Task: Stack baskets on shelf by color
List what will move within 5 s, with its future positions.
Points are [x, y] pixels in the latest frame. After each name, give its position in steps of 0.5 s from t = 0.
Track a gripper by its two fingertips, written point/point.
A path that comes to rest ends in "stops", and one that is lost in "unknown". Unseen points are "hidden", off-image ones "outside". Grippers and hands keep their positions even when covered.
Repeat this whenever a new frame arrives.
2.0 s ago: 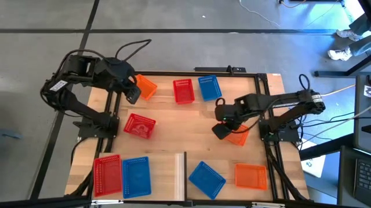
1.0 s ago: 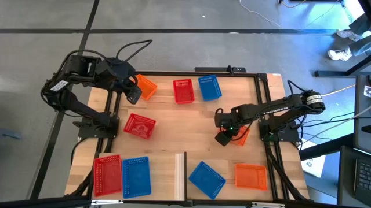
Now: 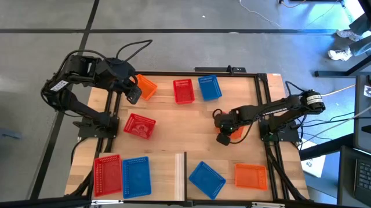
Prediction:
orange plastic basket: [230, 125] [212, 113] [201, 102] [197, 97] [198, 98] [199, 98] [201, 99] [199, 99] [191, 98] [174, 102] [166, 128]
robot's left gripper: [139, 87]/[141, 90] [139, 87]/[141, 90] [149, 98]/[148, 102] [171, 109]/[169, 112] [182, 106]/[179, 109] [183, 103]/[180, 106] [185, 103]/[183, 106] [183, 107]/[183, 107] [177, 109]/[177, 109] [163, 115]/[163, 115] [155, 143]/[155, 143]
robot's right gripper: [222, 132]/[222, 132] [212, 122]/[212, 122] [202, 111]/[202, 111] [200, 109]/[200, 109] [201, 110]/[201, 110] [201, 110]/[201, 110] [201, 111]/[201, 111] [199, 112]/[198, 110] [198, 116]/[195, 113] [205, 118]/[202, 113] [216, 112]/[215, 107]

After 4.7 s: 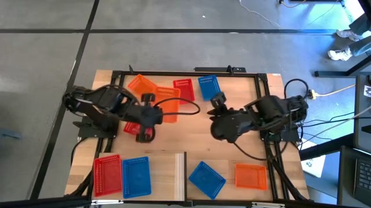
orange plastic basket: [166, 105] [166, 141] [167, 159] [167, 165] [167, 168] [167, 171] stops
robot's left gripper: [160, 121]/[160, 121] [157, 158]/[157, 158] [161, 176]/[161, 177] [163, 182]/[163, 182] [164, 190]/[164, 190] [164, 188]/[164, 190] [165, 187]/[165, 190] [158, 155]/[158, 158] [147, 145]/[148, 147] [148, 141]/[150, 144] [150, 122]/[151, 124]
robot's right gripper: [210, 118]/[208, 113] [219, 110]/[218, 104] [220, 109]/[219, 103] [219, 109]/[219, 103] [219, 109]/[218, 103] [219, 109]/[218, 103] [219, 111]/[218, 105] [220, 113]/[220, 107] [222, 122]/[222, 116] [229, 142]/[231, 137] [223, 143]/[224, 139]

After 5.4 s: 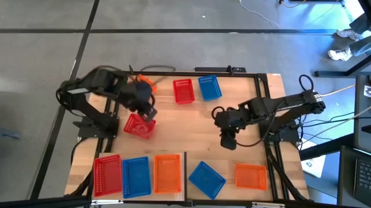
robot's left gripper: [149, 109]/[151, 111] [140, 109]/[141, 110] [140, 112]/[141, 113] [146, 116]/[146, 118] [147, 116]/[148, 118] [149, 116]/[150, 118] [149, 117]/[149, 119] [150, 117]/[150, 119] stops
robot's right gripper: [220, 136]/[221, 132] [222, 123]/[223, 119] [221, 112]/[223, 109] [220, 108]/[222, 104] [220, 108]/[222, 105] [220, 108]/[222, 105] [220, 108]/[222, 105] [221, 109]/[222, 106] [221, 113]/[222, 109] stops

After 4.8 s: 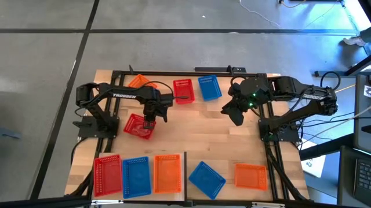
red plastic basket: [140, 127] [140, 127] [144, 122] [149, 117] [149, 113] [137, 118] [125, 142] [115, 164] [109, 175] [104, 178] [115, 158]
robot's left gripper: [151, 118]/[151, 120] [149, 120]/[149, 121] [146, 111]/[146, 111] [151, 97]/[151, 97] [147, 105]/[147, 105] [130, 106]/[130, 106] [122, 130]/[122, 130] [108, 156]/[108, 156] [106, 162]/[106, 162] [100, 164]/[100, 164] [97, 165]/[97, 165]
robot's right gripper: [221, 113]/[222, 109] [221, 113]/[222, 109] [221, 113]/[222, 108] [221, 113]/[221, 108] [221, 113]/[220, 108] [221, 113]/[220, 108] [217, 111]/[216, 106] [215, 110]/[215, 105] [212, 111]/[211, 106] [206, 118]/[205, 112] [197, 120]/[196, 114]

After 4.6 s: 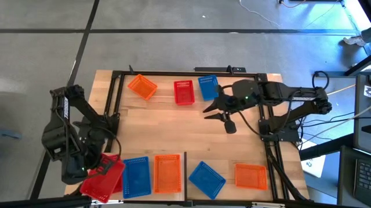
red plastic basket: [103, 178] [119, 153] [135, 128] [151, 102] [160, 96] [165, 91] [163, 88] [159, 81] stops
robot's left gripper: [100, 164]/[100, 164] [99, 163]/[99, 163] [124, 141]/[124, 141] [143, 92]/[143, 92] [156, 83]/[156, 83] [158, 82]/[158, 82] [155, 79]/[155, 79] [151, 73]/[151, 73] [152, 75]/[152, 75] [153, 79]/[153, 79] [154, 80]/[154, 81]
robot's right gripper: [204, 119]/[203, 113] [196, 120]/[194, 114] [189, 111]/[188, 105] [189, 100]/[190, 94] [177, 98]/[179, 92] [171, 100]/[173, 94] [172, 100]/[175, 95] [177, 94]/[181, 90] [171, 94]/[175, 90] [170, 89]/[173, 85] [171, 87]/[171, 86]

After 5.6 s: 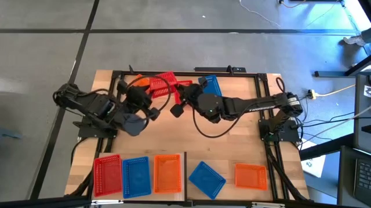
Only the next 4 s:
red plastic basket: [163, 84] [164, 85] [164, 84] [154, 98] [142, 115] [155, 126] [155, 100] [154, 85] [155, 82]
robot's left gripper: [154, 87]/[157, 90] [156, 102]/[158, 105] [153, 108]/[155, 112] [132, 102]/[132, 107] [114, 108]/[113, 112] [109, 102]/[107, 106] [116, 107]/[114, 111] [137, 115]/[137, 119] [146, 110]/[147, 115]
robot's right gripper: [174, 84]/[175, 84] [175, 84]/[175, 84] [175, 84]/[175, 84] [166, 92]/[166, 92] [151, 109]/[151, 108] [161, 116]/[161, 116] [166, 95]/[166, 95] [167, 81]/[167, 81] [168, 79]/[168, 79]

